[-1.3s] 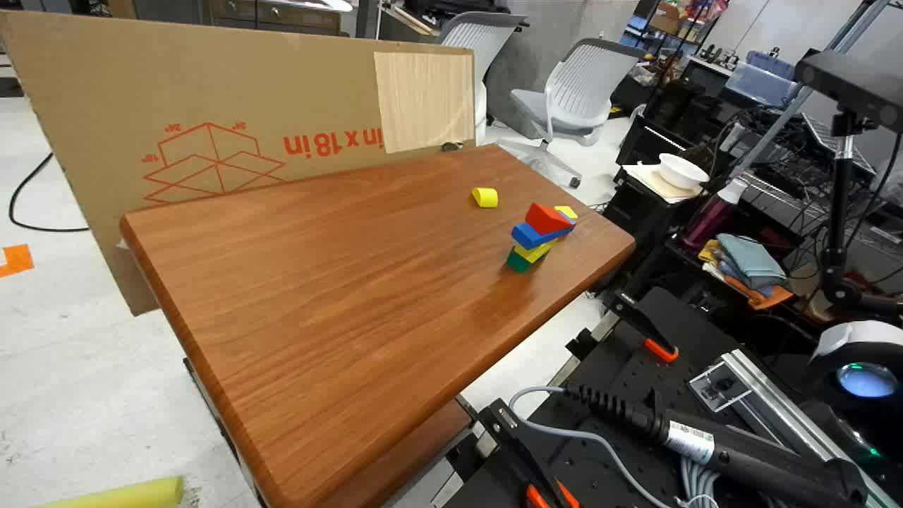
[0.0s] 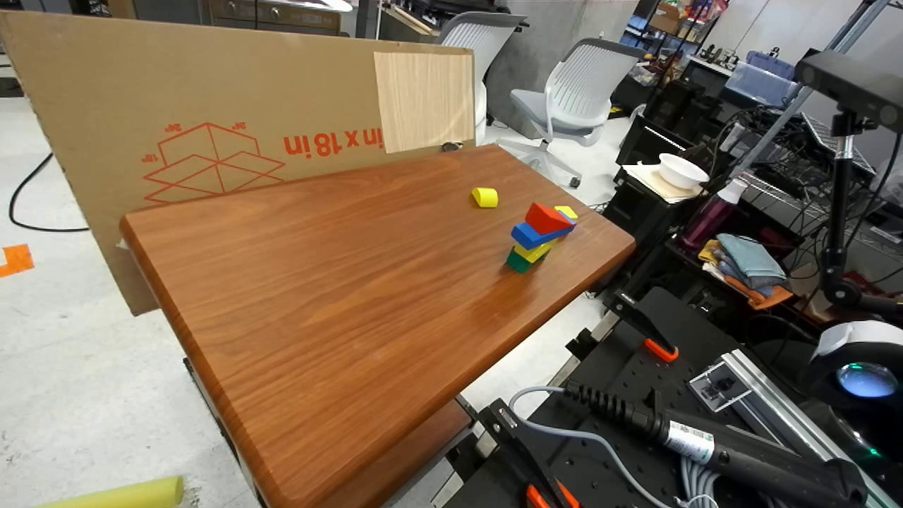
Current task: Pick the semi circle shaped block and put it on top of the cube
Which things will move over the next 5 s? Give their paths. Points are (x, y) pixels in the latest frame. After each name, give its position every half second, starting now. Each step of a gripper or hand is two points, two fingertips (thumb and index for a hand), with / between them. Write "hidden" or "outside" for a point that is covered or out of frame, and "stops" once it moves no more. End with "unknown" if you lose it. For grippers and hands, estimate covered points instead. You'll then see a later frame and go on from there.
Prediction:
yellow semicircle block: (484, 198) (484, 198) (484, 198) (484, 198) (484, 198) (484, 198) (484, 198) (484, 198) (484, 198) (483, 198) (526, 196)
human hand: outside outside outside outside (887, 188)/(872, 203) (855, 192)/(824, 218) (815, 213)/(789, 229) (810, 224)/(785, 238) (814, 223)/(783, 244) (872, 215)/(844, 231) outside
gripper: outside outside outside (812, 21)/(770, 25) (672, 113)/(635, 115) (578, 178)/(539, 179) (522, 184)/(481, 185) (500, 190)/(459, 192) (496, 199)/(462, 201) (484, 198)/(467, 199) (501, 204)/(486, 205)

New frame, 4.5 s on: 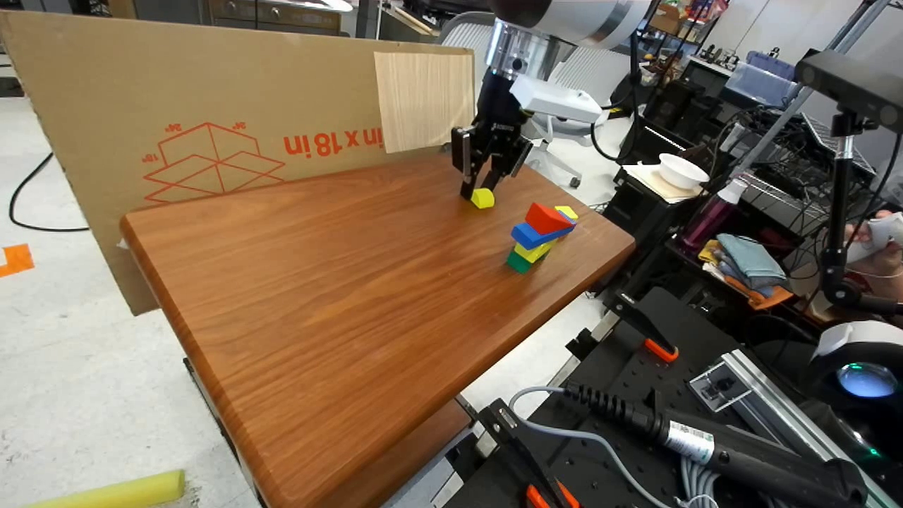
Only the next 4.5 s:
yellow semicircle block: (483, 198) (529, 195) (576, 193) (611, 196) (604, 206) (592, 212) (581, 208) (572, 207) (565, 207) (563, 207)
human hand: (876, 214)/(848, 230) outside outside outside (889, 231)/(872, 248) (886, 221)/(864, 241) (877, 215)/(856, 235) (867, 214)/(847, 233) (878, 205)/(854, 227) outside
gripper: (484, 198)/(467, 199) (505, 205)/(490, 205) (571, 195)/(557, 196) (612, 194)/(598, 196) (603, 202)/(590, 205) (588, 213)/(576, 216) (577, 202)/(564, 205) (569, 206)/(557, 209) (567, 204)/(546, 209) (574, 190)/(540, 201)

